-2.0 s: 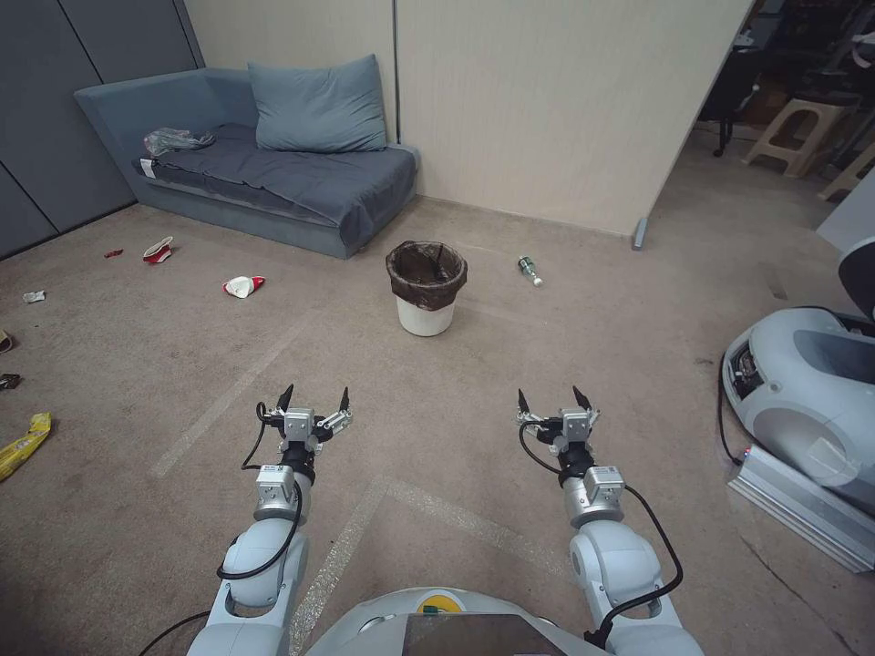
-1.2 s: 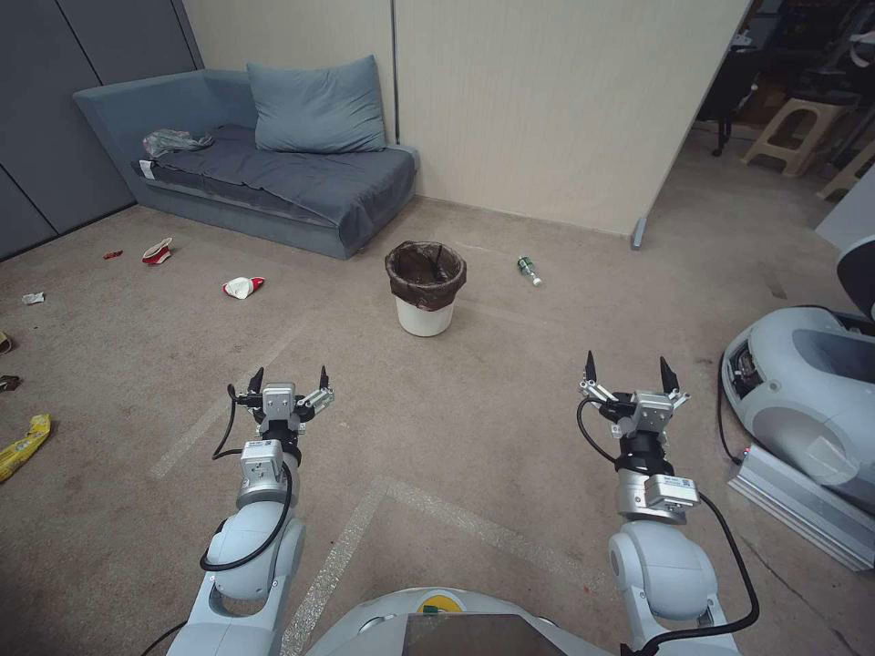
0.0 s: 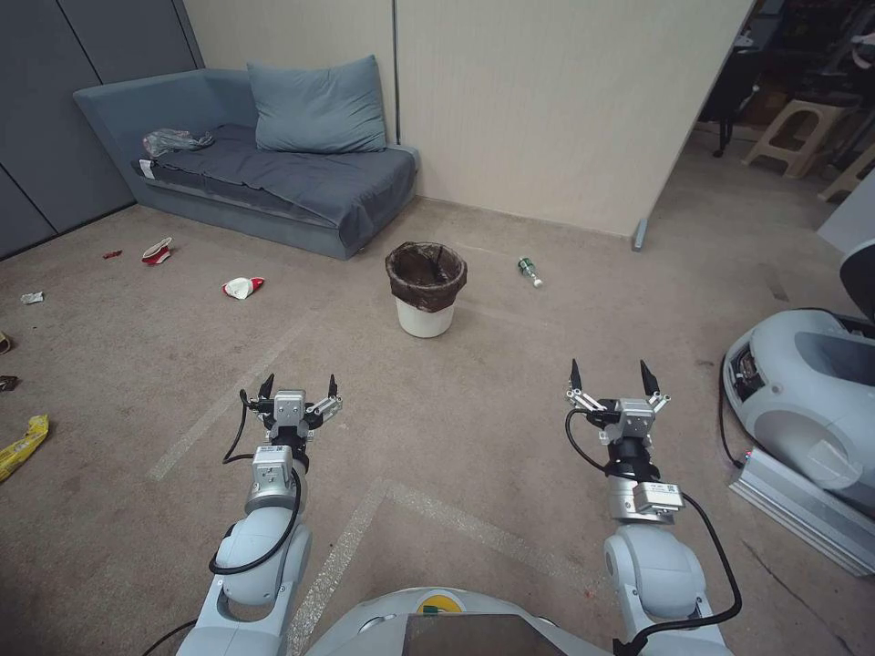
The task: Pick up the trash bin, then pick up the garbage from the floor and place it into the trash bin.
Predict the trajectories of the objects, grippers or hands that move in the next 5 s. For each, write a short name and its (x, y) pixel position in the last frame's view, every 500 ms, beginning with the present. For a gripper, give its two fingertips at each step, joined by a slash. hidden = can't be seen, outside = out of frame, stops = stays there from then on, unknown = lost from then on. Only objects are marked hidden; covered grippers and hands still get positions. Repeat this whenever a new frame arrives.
white trash bin with black liner: (427, 288) (425, 310) (428, 344) (428, 381) (429, 394) stops
plastic bottle with green label: (529, 271) (536, 287) (548, 314) (559, 340) (562, 348) stops
crushed red and white paper cup: (243, 287) (230, 306) (213, 335) (195, 364) (190, 374) stops
robot's left gripper: (276, 374)/(335, 374) (278, 375)/(336, 374) (281, 375)/(339, 375) (281, 376)/(339, 375) (281, 376)/(339, 375) (281, 376)/(339, 375) (281, 376)/(339, 375) (281, 376)/(339, 375) (289, 372)/(346, 371) (336, 351)/(384, 350) (367, 355)/(411, 353)

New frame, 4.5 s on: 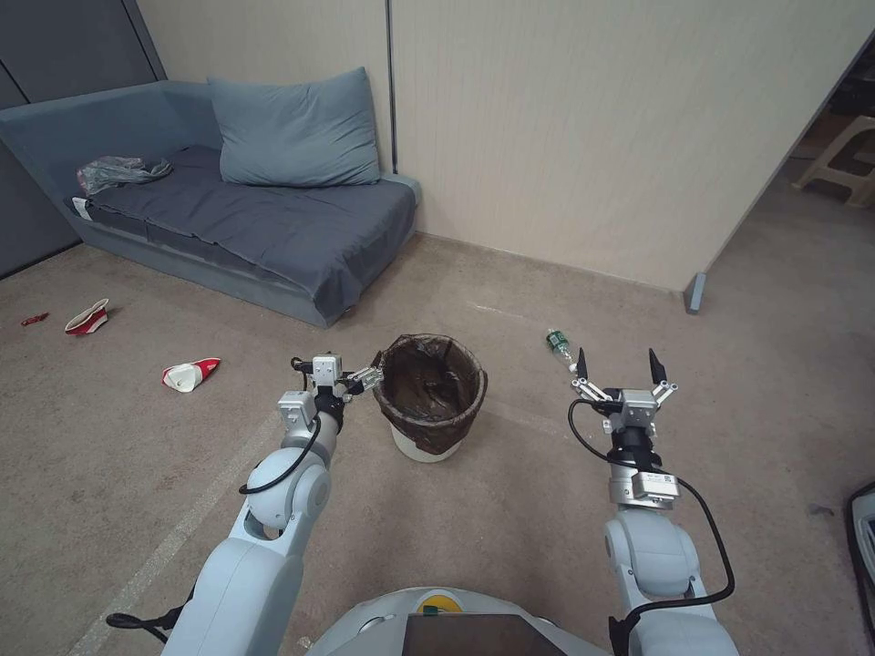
robot's left gripper: (336, 351)/(384, 350) (367, 355)/(411, 353) (370, 358)/(413, 354) (369, 377)/(407, 366) (360, 375)/(399, 364) (361, 385)/(394, 375) (386, 390)/(396, 387) (392, 395)/(393, 394) (384, 390)/(385, 389) (370, 368)/(371, 368) (366, 363)/(368, 363)
robot's right gripper: (651, 351)/(584, 349) (647, 350)/(579, 350) (644, 352)/(575, 353) (635, 354)/(568, 357) (632, 357)/(566, 360) (630, 357)/(564, 362) (628, 356)/(562, 361) (633, 350)/(565, 354) (630, 349)/(563, 353) (629, 350)/(562, 353) (637, 351)/(571, 351)

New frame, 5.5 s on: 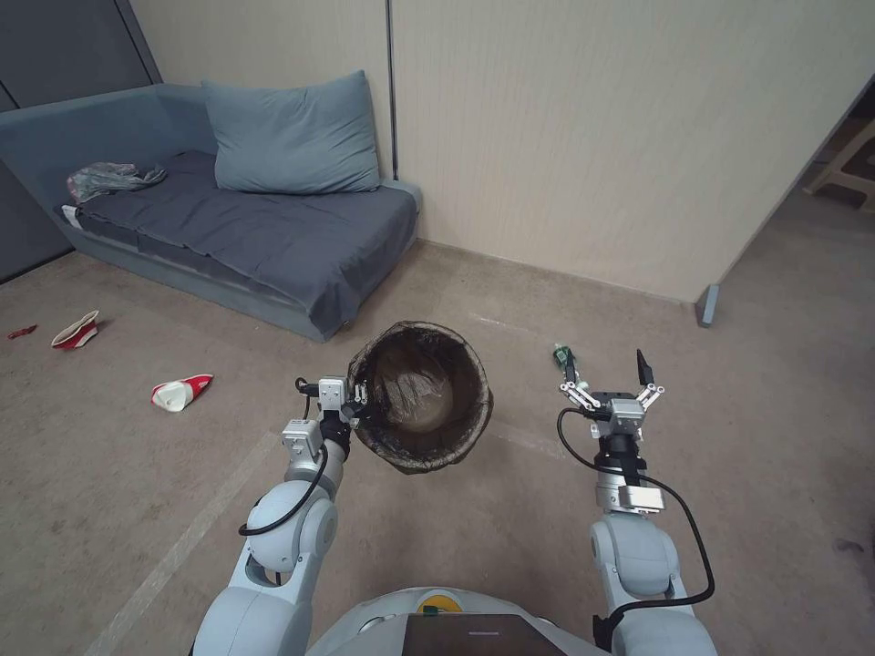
white trash bin with black liner: (420, 396) (419, 396) (419, 397) (423, 400) (425, 402) (425, 404) (425, 406) (424, 409) stops
plastic bottle with green label: (567, 364) (582, 403) (594, 434) (595, 433) (595, 433) (595, 433) (595, 433) (594, 433) (592, 435) (595, 427) (582, 391)
crushed red and white paper cup: (179, 392) (149, 440) (127, 478) stops
robot's right gripper: (639, 352)/(572, 351) (639, 351)/(572, 350) (641, 346)/(572, 346) (647, 341)/(579, 341) (643, 350)/(585, 348) (606, 414)/(562, 419) (607, 420)/(567, 427) (617, 438)/(577, 443) (611, 447)/(588, 449) (605, 447)/(593, 448) (608, 419)/(596, 420)

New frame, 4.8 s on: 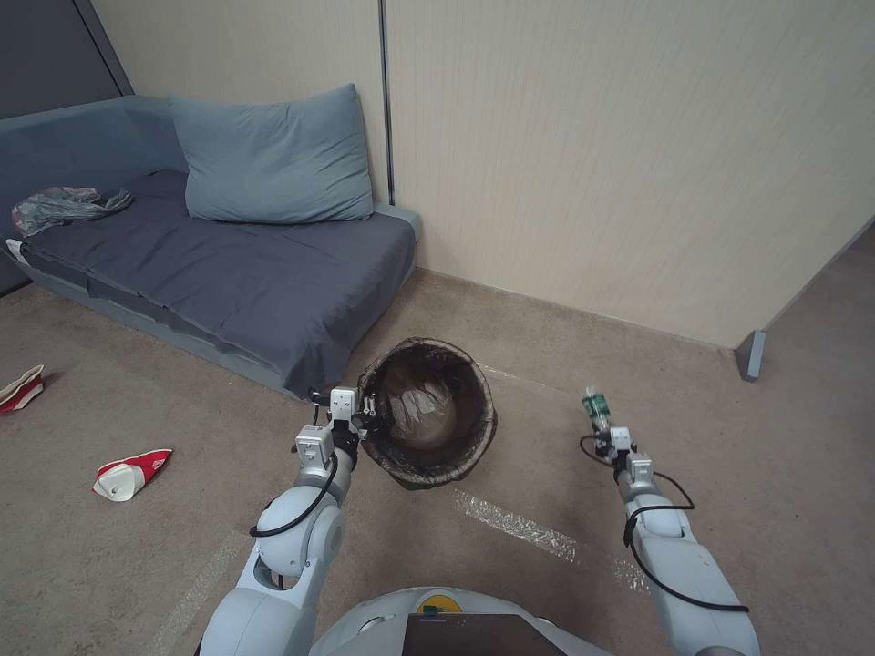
white trash bin with black liner: (427, 413) (431, 416) (437, 418) (443, 420) (445, 421) (444, 422) (441, 422) (437, 420) stops
plastic bottle with green label: (599, 413) (558, 358) (491, 359) (446, 383) (435, 399) (429, 417) (424, 427) (420, 424) stops
crushed red and white paper cup: (130, 474) (130, 474) (130, 474) (130, 474) (130, 474) (130, 474) (131, 473) (134, 471) (137, 468) (175, 443) (245, 403)
robot's left gripper: (373, 376)/(374, 376) (379, 381)/(380, 381) (388, 385)/(390, 385) (392, 385)/(394, 385) (396, 386)/(397, 386) (396, 387)/(398, 387) (394, 387)/(395, 387) (381, 382)/(383, 382) stops
robot's right gripper: (604, 446)/(593, 447) (583, 334)/(568, 338) (484, 355)/(471, 364) (448, 384)/(436, 394) (451, 387)/(427, 405) (466, 382)/(422, 415) (490, 356)/(439, 389) (607, 386)/(544, 390) (607, 391)/(546, 393) (609, 385)/(548, 387) (611, 379)/(550, 380)

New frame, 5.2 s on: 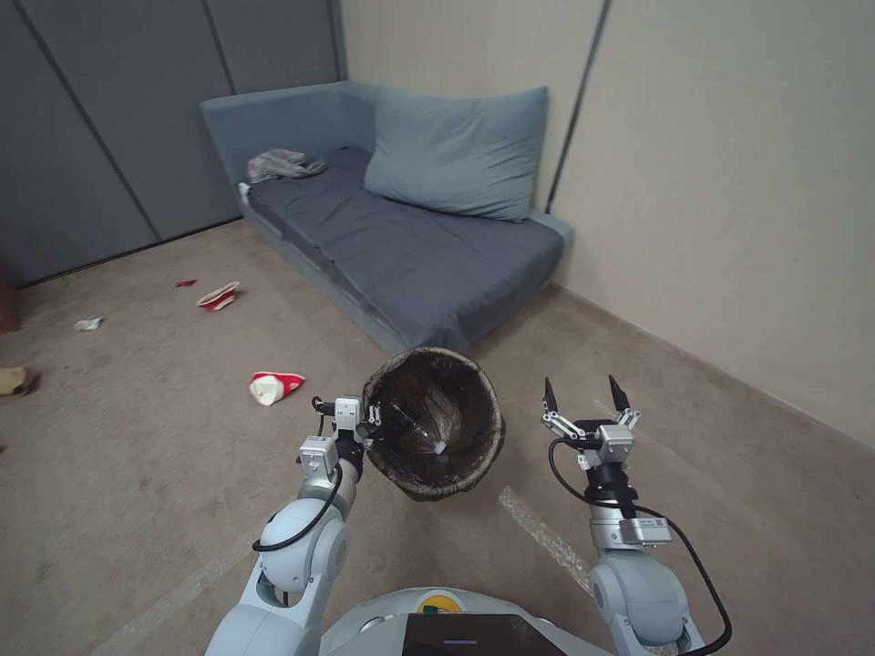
crushed red and white paper cup: (275, 387) (346, 362) (416, 351) (485, 358) (529, 366) (536, 368) (540, 387) (559, 445) (580, 515) stops
robot's right gripper: (610, 378)/(549, 380) (609, 377)/(549, 379) (607, 380)/(547, 383) (608, 379)/(548, 381) (613, 375)/(552, 378) (612, 375)/(551, 378) (610, 375)/(550, 379) (608, 377)/(548, 380) (610, 370)/(548, 376) (612, 372)/(549, 378) (614, 413)/(558, 420)

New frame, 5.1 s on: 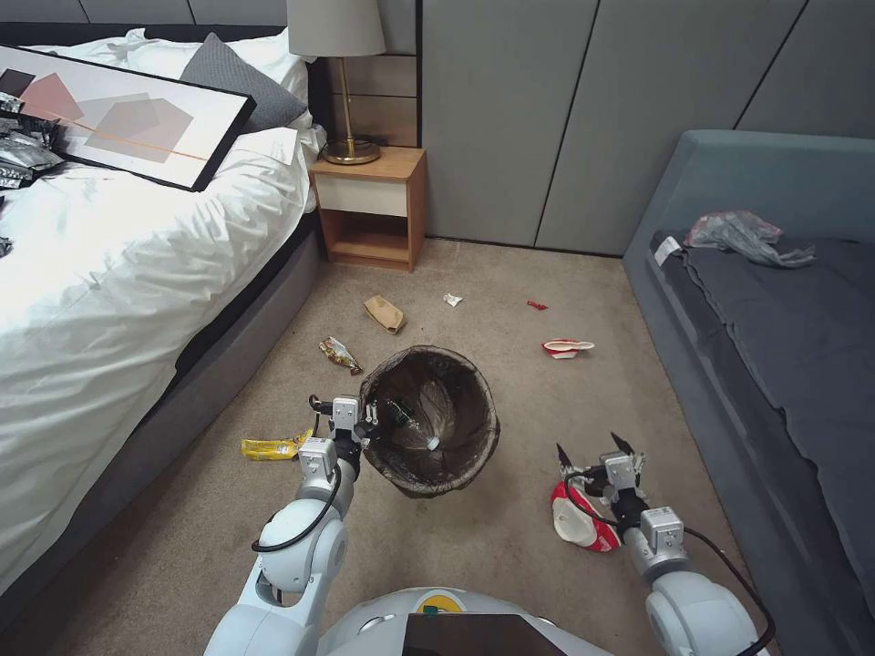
white trash bin with black liner: (429, 420) (428, 422) (427, 423) (426, 423) (424, 424) (424, 424) (426, 428) (431, 435) (441, 440) stops
plastic bottle with green label: (407, 418) (407, 420) (405, 421) (403, 422) (401, 422) (401, 424) (402, 428) (405, 435) (415, 438) stops
crushed red and white paper cup: (581, 518) (581, 518) (580, 516) (578, 513) (576, 510) (576, 492) (565, 447) (535, 370) (472, 383) (450, 405) (440, 422)
robot's left gripper: (377, 386)/(378, 386) (378, 386)/(379, 386) (377, 388)/(378, 388) (375, 388)/(376, 388) (373, 388)/(375, 388) (374, 388)/(375, 388) (376, 393)/(377, 393) (382, 398)/(383, 398) (397, 401)/(398, 402) (403, 404)/(403, 404) (405, 404)/(405, 404)
robot's right gripper: (614, 421)/(559, 429) (614, 476)/(569, 492) (605, 496)/(568, 521) (590, 505)/(561, 523) (573, 517)/(564, 522) (573, 510)/(571, 512) (569, 426)/(567, 427) (538, 353)/(535, 354) (470, 386)/(469, 388) (431, 420)/(430, 422) (429, 433)/(427, 434)

